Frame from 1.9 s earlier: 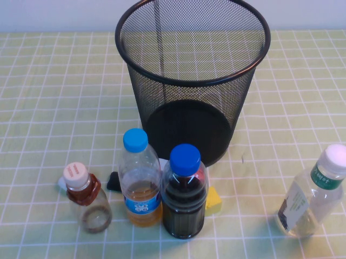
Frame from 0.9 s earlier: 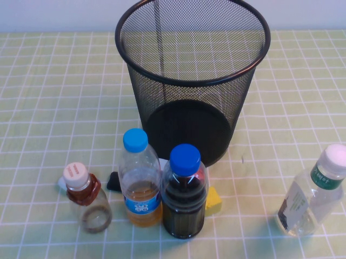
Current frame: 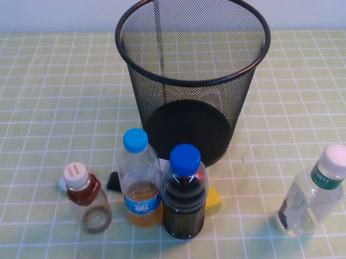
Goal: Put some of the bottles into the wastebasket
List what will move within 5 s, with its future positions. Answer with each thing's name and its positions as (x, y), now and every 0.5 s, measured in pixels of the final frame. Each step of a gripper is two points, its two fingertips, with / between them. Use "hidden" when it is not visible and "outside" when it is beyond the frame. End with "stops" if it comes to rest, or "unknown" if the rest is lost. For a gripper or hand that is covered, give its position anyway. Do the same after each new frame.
clear bottle with green neck label: (312, 194) (312, 194) (312, 194) (312, 194) (312, 194) (310, 195) (292, 87) hidden hidden (193, 42) (194, 49)
robot's right gripper: outside outside outside (344, 174)/outside outside outside outside outside outside (225, 5)/outside (223, 16)/(236, 8)

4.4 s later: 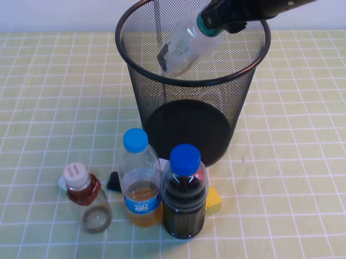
clear bottle with green neck label: (192, 41) (194, 48) (196, 54) (184, 81) (176, 94) (181, 89) (173, 93) (187, 106) (194, 113) stops
robot's right gripper: outside (221, 16)/(234, 9) (222, 20)/(238, 11) (218, 24)/(243, 10) outside outside outside outside outside outside outside

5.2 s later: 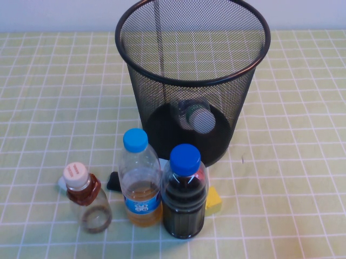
robot's left gripper: outside outside outside outside outside outside outside outside outside (43, 199)/(43, 199) (68, 182)/(84, 184)

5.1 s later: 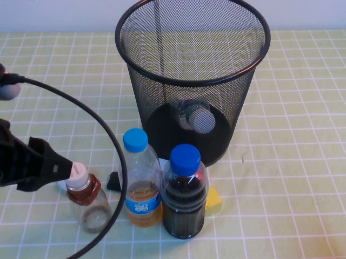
clear bottle with green neck label: (193, 113) (193, 113) (193, 113) (193, 113) (193, 113) (193, 113) (193, 113) (193, 113) (193, 113) (193, 113) (202, 112)
clear bottle with brown neck label: (88, 199) (88, 199) (88, 199) (85, 199) (72, 177) (94, 96) (126, 2) (154, 19) (164, 45) (168, 58) (165, 103)
robot's left gripper: (67, 183)/(89, 185) (77, 180)/(102, 183) (86, 184)/(111, 189) (85, 191)/(102, 195) (77, 176)/(94, 180) (33, 73)/(55, 77) outside outside (162, 23)/(180, 25) (165, 32)/(187, 34) (156, 23)/(171, 25)

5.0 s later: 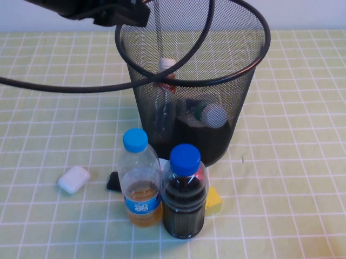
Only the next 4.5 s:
clear bottle with brown neck label: (165, 103) (164, 111) stops
robot's left gripper: (156, 23)/(171, 25) outside outside outside outside outside outside outside outside outside

